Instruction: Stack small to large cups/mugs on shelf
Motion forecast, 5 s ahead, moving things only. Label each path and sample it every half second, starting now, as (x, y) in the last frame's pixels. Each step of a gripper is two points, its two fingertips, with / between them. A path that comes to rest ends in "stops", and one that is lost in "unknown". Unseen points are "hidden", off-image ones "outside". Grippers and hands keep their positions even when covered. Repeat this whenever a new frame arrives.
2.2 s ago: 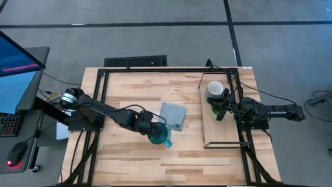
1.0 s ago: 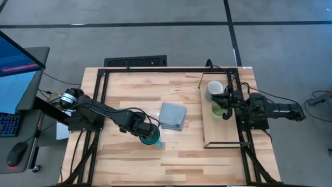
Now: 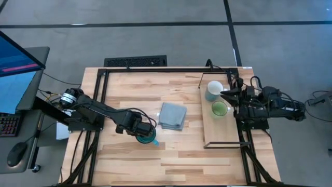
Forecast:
large teal mug: (147, 134) (148, 135) (150, 136) (152, 136) (154, 136) (163, 138) (175, 141) stops
robot's left gripper: (138, 132)/(138, 132) (139, 134)/(139, 134) (141, 134)/(142, 134) (143, 134)/(145, 134) (144, 134)/(146, 135) (153, 135)/(160, 136) (167, 135)/(173, 137) (166, 132)/(172, 134) (163, 134)/(169, 136) (142, 123)/(149, 126) (152, 101)/(157, 109)

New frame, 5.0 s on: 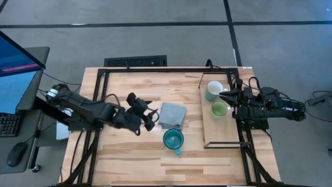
robot's left gripper: (152, 101)/(157, 109) (161, 120)/(161, 130) (148, 114)/(146, 124) (132, 105)/(133, 114) (131, 110)/(130, 119) (131, 111)/(130, 120) (131, 110)/(130, 118) (131, 109)/(130, 117) stops
robot's right gripper: (220, 96)/(220, 93) (220, 95)/(220, 92) (219, 95)/(219, 92) (219, 89)/(220, 87) (219, 89)/(220, 87) (220, 87)/(221, 84) (213, 86)/(214, 83) (201, 95)/(202, 93) (188, 115)/(189, 114) (180, 127)/(181, 125) (177, 130)/(178, 129)

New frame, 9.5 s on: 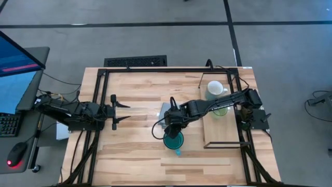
large teal mug: (173, 140) (173, 140) (173, 140) (173, 140) (173, 140) (173, 140) (173, 141) (176, 136) (179, 130) (183, 124) (195, 123)
robot's right gripper: (174, 129)/(177, 126) (174, 128)/(177, 124) (172, 131)/(177, 124) (173, 132)/(178, 125) (176, 136)/(181, 129) (176, 134)/(178, 131) (176, 133)/(177, 133) (177, 131)/(177, 131) (181, 127)/(181, 127) (184, 115)/(184, 115) (196, 113)/(196, 113)

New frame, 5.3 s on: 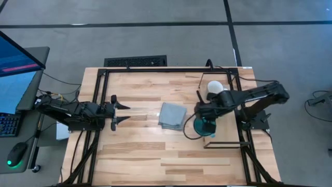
large teal mug: (204, 126) (215, 133) (221, 134) (223, 135) (224, 135) (223, 134) (222, 133) stops
robot's left gripper: (131, 108)/(131, 116) (130, 105)/(131, 112) (129, 103)/(131, 110) stops
robot's right gripper: (205, 116)/(205, 116) (215, 123)/(215, 123) (221, 125)/(221, 124) (221, 126)/(221, 126) (220, 128)/(220, 127) (218, 127)/(217, 125) (217, 127)/(215, 124) (217, 126)/(216, 124) (215, 126)/(214, 124) stops

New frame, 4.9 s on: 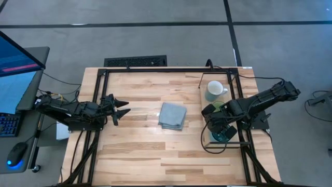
robot's right gripper: (214, 127)/(212, 125) (213, 127)/(212, 125) (213, 127)/(212, 125) (213, 127)/(212, 125) (214, 127)/(212, 126) (214, 127)/(212, 126) (214, 128)/(211, 125) (216, 129)/(211, 123) (217, 130)/(211, 124) (217, 127)/(212, 119) (228, 103)/(225, 93)

